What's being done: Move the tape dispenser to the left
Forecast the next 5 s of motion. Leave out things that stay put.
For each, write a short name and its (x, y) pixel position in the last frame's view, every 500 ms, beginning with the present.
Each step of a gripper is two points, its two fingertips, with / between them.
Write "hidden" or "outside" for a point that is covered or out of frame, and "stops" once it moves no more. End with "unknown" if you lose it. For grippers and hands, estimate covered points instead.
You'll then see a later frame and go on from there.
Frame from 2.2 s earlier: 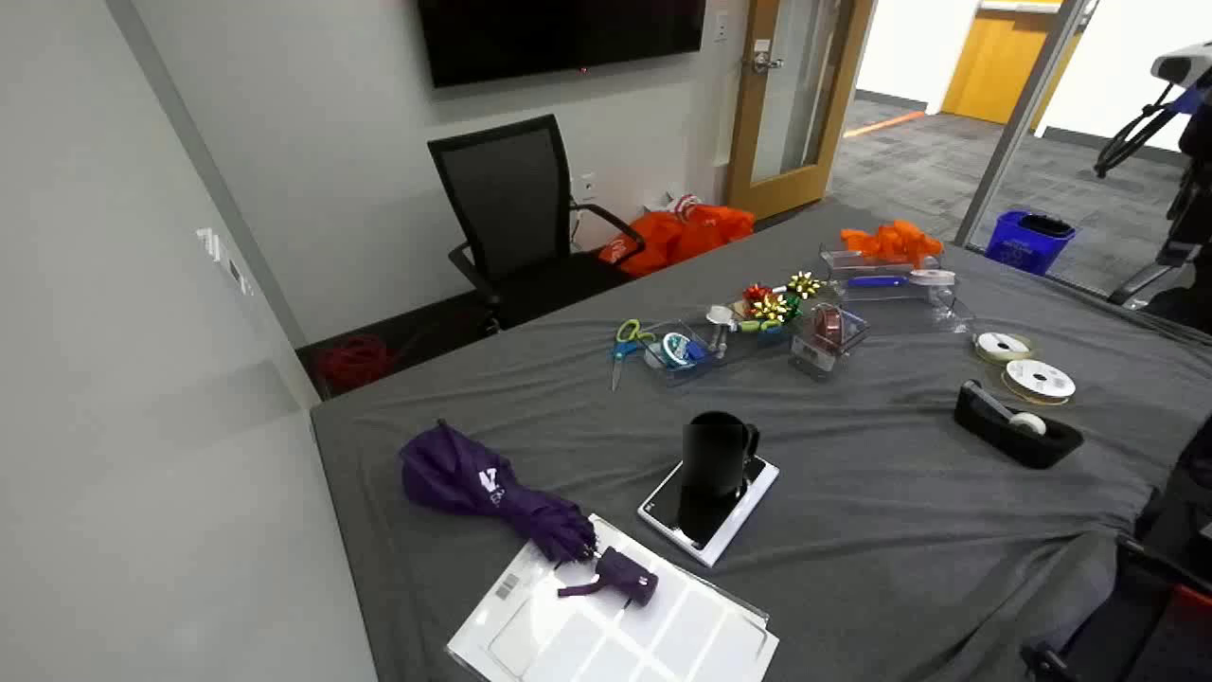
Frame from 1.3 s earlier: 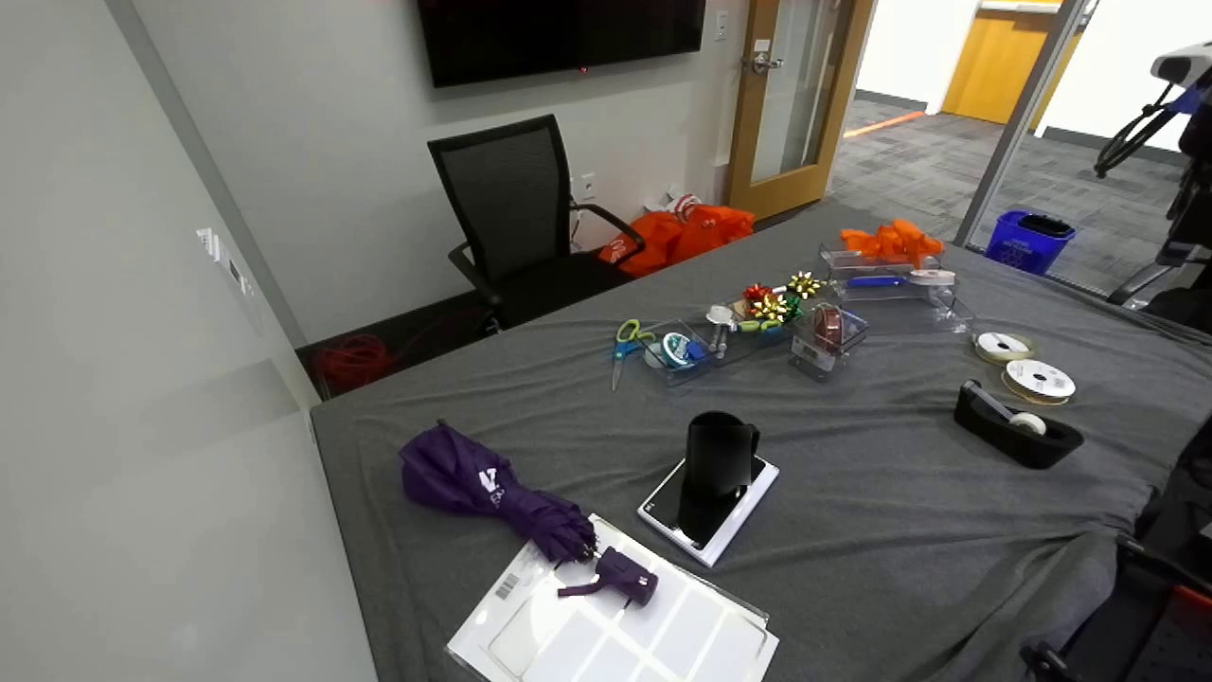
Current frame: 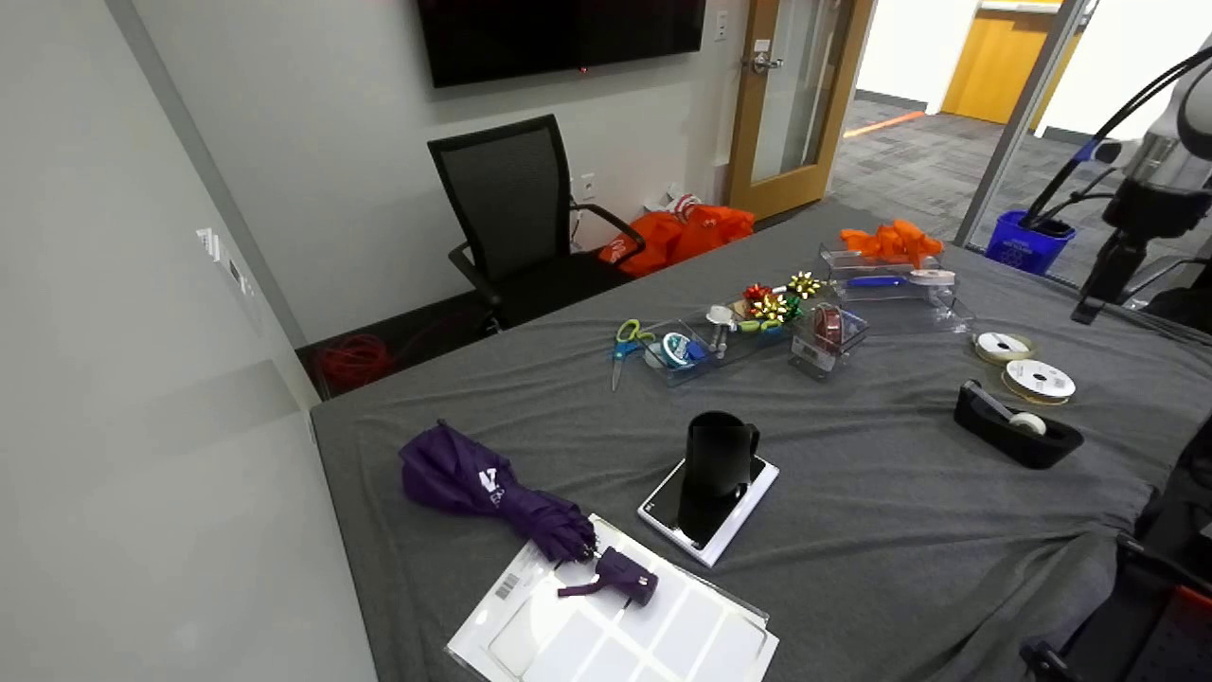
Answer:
gripper: (1090, 292)/(1084, 317) (1054, 338)/(1045, 359) (1054, 367)/(1045, 389) (1053, 366)/(1043, 389) (1049, 383)/(1039, 408) (1032, 409)/(1023, 435) (1027, 414)/(1020, 438) (1033, 416)/(1031, 442) (1036, 423)/(1039, 449) (1045, 423)/(1056, 449) (1050, 414)/(1052, 440)

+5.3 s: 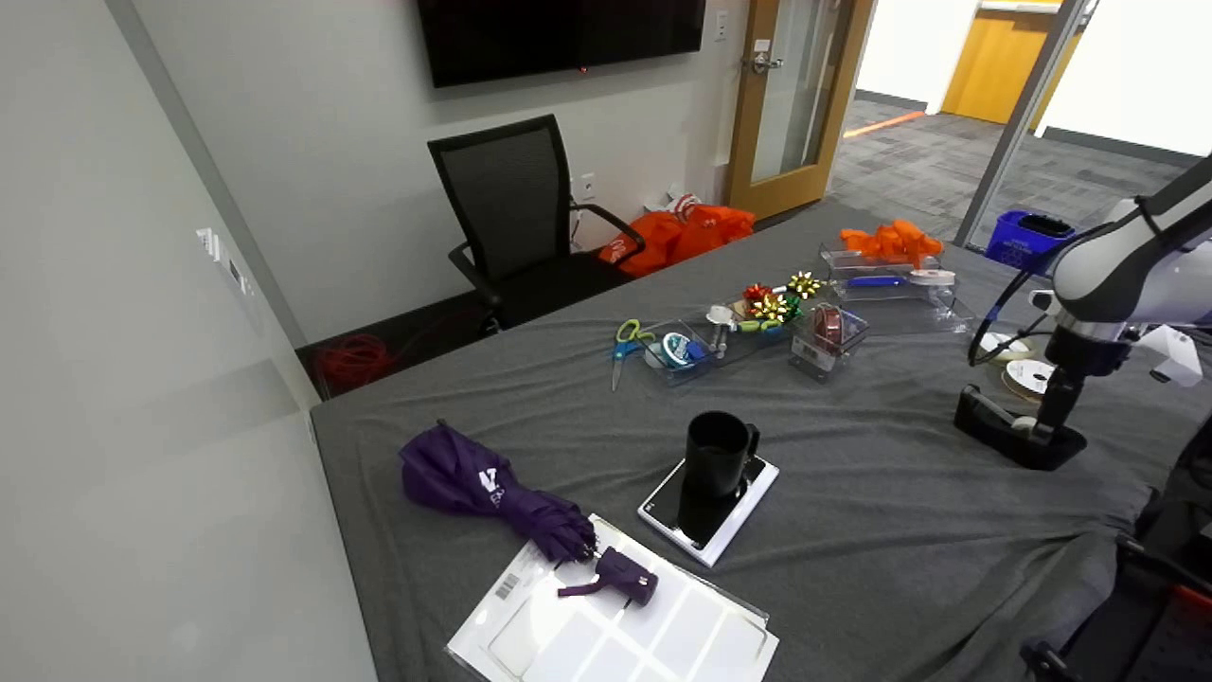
black tape dispenser: (1019, 430) (1020, 430) (1023, 429) (1022, 426) (1019, 433) (1016, 440) (1013, 441) (1011, 441) (1007, 439) (994, 428) (962, 418)
gripper: (1045, 415)/(1040, 440) (1039, 431)/(1031, 452) (1045, 428)/(1037, 448) (1040, 419)/(1030, 440) (1017, 410)/(1007, 430) (1032, 436)/(1023, 455) (1032, 446)/(1022, 464) (1027, 443)/(1015, 460) (1025, 441)/(1013, 457) (1012, 435)/(1002, 451) (981, 420)/(968, 433)

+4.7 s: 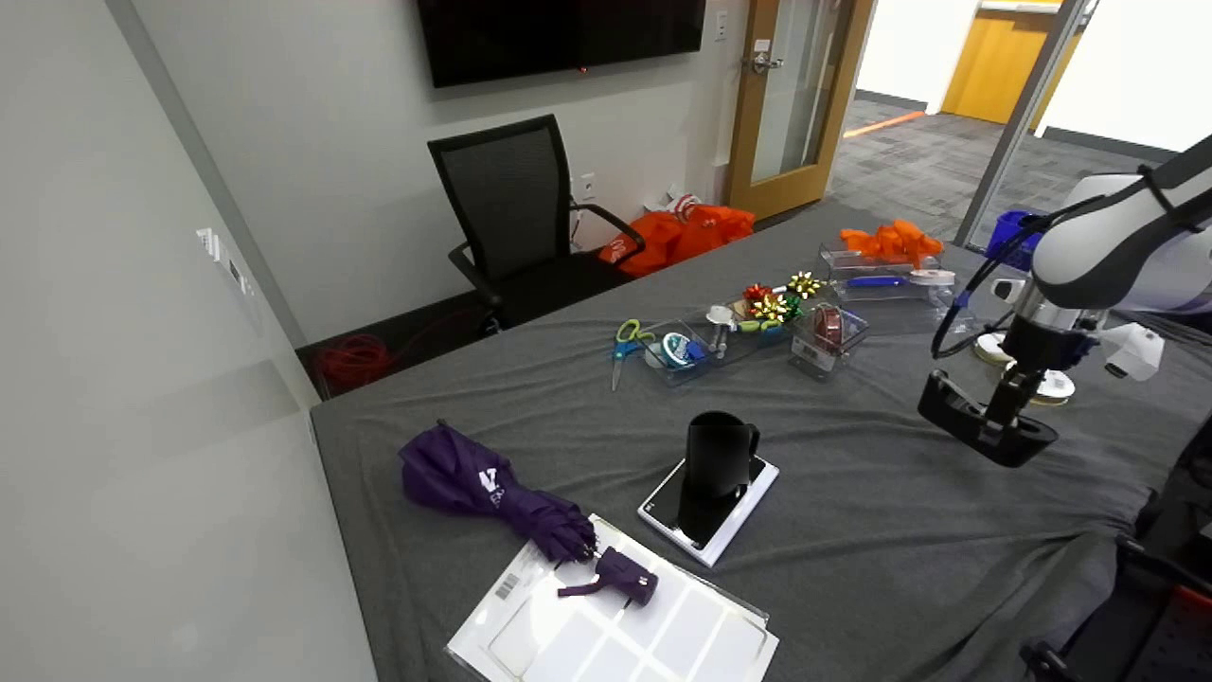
black tape dispenser: (985, 421) (942, 415) (934, 421) (901, 436) (853, 450) (832, 457) stops
gripper: (1000, 425)/(990, 440) (961, 423)/(944, 434) (955, 425)/(937, 436) (928, 448)/(900, 458) (870, 461)/(837, 466) (854, 476)/(818, 478) (852, 470)/(807, 472) (859, 466)/(809, 471) (873, 455)/(834, 467) (912, 444)/(882, 463) (967, 399)/(940, 423)

